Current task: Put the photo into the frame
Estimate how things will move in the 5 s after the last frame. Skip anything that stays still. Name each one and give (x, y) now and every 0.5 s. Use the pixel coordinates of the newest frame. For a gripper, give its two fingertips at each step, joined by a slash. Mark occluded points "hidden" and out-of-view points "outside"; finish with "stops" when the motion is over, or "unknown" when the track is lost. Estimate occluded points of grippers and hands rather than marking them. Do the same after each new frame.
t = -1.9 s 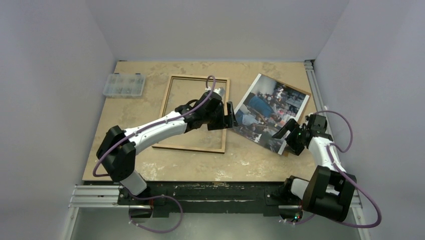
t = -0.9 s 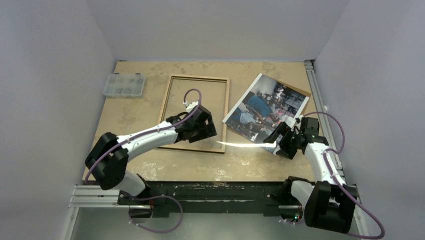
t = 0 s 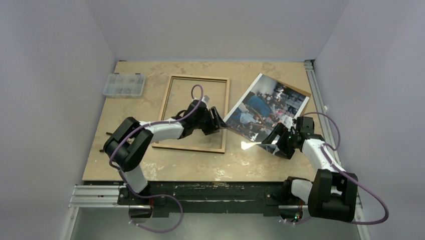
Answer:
clear glazing sheet: (247, 127) (244, 124) (236, 124) (232, 133) (227, 141) (226, 144) (225, 142) (225, 141) (225, 138) (227, 133) (233, 125)
robot's left gripper: (221, 130)/(227, 127) (224, 126)/(224, 126) (199, 129)/(199, 129) (175, 150)/(188, 145) (182, 152)/(195, 148) (185, 154)/(198, 149) (186, 155)/(198, 151) (187, 155)/(199, 150) (188, 154)/(200, 150) (186, 148)/(199, 144) (181, 145)/(198, 141)
robot's right gripper: (262, 142)/(273, 153) (261, 136)/(273, 146) (261, 132)/(273, 141) (258, 140)/(270, 149) (251, 141)/(259, 152) (249, 140)/(255, 148) (250, 136)/(253, 140) (248, 136)/(251, 140) (245, 136)/(245, 136) (247, 130)/(247, 130) (253, 117)/(253, 117)

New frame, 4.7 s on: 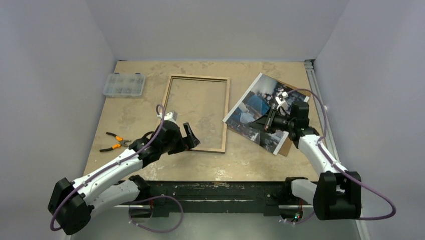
wooden picture frame: (193, 113) (193, 113) (193, 113) (194, 114) (198, 117) (198, 117) (198, 117) (198, 117) (199, 117) (201, 117) (205, 119)
colour photo print: (266, 113) (266, 113) (266, 113) (267, 113) (269, 113) (268, 113) (268, 113) (268, 113) (269, 113) (273, 113) (275, 112)
brown backing board: (271, 115) (271, 115) (271, 115) (272, 115) (274, 114) (274, 114) (274, 114) (274, 114) (275, 114) (277, 113) (280, 112)
clear glazing sheet: (228, 131) (239, 121) (258, 113) (263, 112) (262, 113) (259, 113) (256, 113) (256, 113) (258, 114) (261, 115) (264, 116)
robot's left gripper: (184, 147)/(199, 142) (184, 142)/(201, 139) (213, 138)/(229, 139) (224, 144)/(232, 144) (228, 149)/(237, 148) (217, 138)/(233, 137) (198, 141)/(215, 139) (199, 140)/(217, 139) (218, 142)/(235, 142) (232, 143)/(247, 142) (239, 146)/(254, 147)
robot's right gripper: (249, 125)/(249, 125) (260, 111)/(260, 111) (279, 103)/(279, 103) (281, 106)/(281, 106) (278, 110)/(278, 110) (276, 111)/(276, 111) (272, 112)/(272, 112) (271, 111)/(271, 111) (273, 112)/(273, 112) stops

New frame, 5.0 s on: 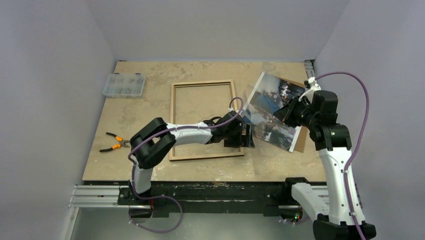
wooden picture frame: (205, 119) (205, 119) (206, 121) (206, 123) (205, 124) (205, 125) (205, 125) (213, 123) (224, 124) (227, 127) (226, 128)
colour photo print: (276, 111) (276, 111) (276, 111) (276, 111) (276, 111) (276, 111) (276, 111) (280, 110) (287, 109) stops
brown backing board: (280, 112) (280, 112) (280, 112) (280, 112) (280, 112) (280, 112) (280, 112) (284, 111) (291, 109) stops
clear glazing sheet: (264, 116) (264, 116) (263, 116) (261, 115) (258, 114) (256, 114) (254, 114) (253, 115) (251, 117) stops
robot's left gripper: (239, 146)/(254, 147) (235, 145)/(249, 145) (231, 152)/(245, 153) (231, 155)/(246, 158) (195, 133)/(209, 131) (162, 147)/(178, 141) (166, 148)/(178, 145) (178, 147)/(179, 146) (194, 147)/(196, 147) (182, 156)/(197, 153) (181, 158)/(193, 155)
robot's right gripper: (275, 113)/(275, 113) (275, 113)/(275, 113) (276, 108)/(276, 108) (276, 109)/(276, 109) (275, 108)/(275, 108) (269, 108)/(269, 108) (267, 109)/(267, 109) stops

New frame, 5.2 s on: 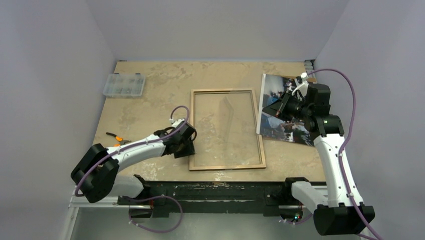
wooden picture frame: (225, 129) (214, 131) (214, 131) (220, 135) stops
clear glazing sheet: (248, 118) (246, 118) (246, 118) (246, 119) (245, 119) (240, 118) (230, 117) (222, 120) (219, 122) stops
robot's left gripper: (186, 155)/(193, 153) (181, 159)/(182, 159) (181, 160)/(183, 159) (185, 160)/(187, 160) (186, 162)/(187, 162) (181, 158)/(196, 154) (175, 140)/(189, 133) (179, 142)/(187, 137) (179, 145)/(184, 143) stops
robot's right gripper: (264, 109)/(264, 109) (263, 109)/(263, 109) (263, 109)/(263, 109) (262, 109)/(262, 109) (262, 108)/(262, 108) (261, 106)/(261, 106) (257, 99)/(257, 99) (245, 106)/(245, 106) (239, 114)/(239, 114) (239, 112)/(239, 112) (236, 115)/(236, 115)

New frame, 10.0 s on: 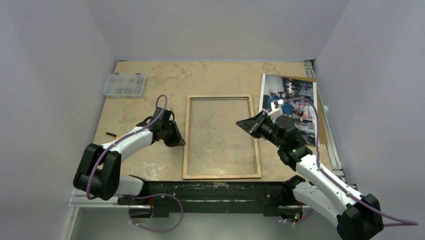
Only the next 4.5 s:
robot's right gripper: (237, 122)/(237, 122) (237, 123)/(237, 123) (235, 125)/(235, 125) (235, 125)/(235, 125) (232, 122)/(232, 122) (232, 123)/(232, 123) (234, 127)/(234, 127) (235, 130)/(235, 130) (236, 134)/(236, 134) (236, 138)/(238, 139)

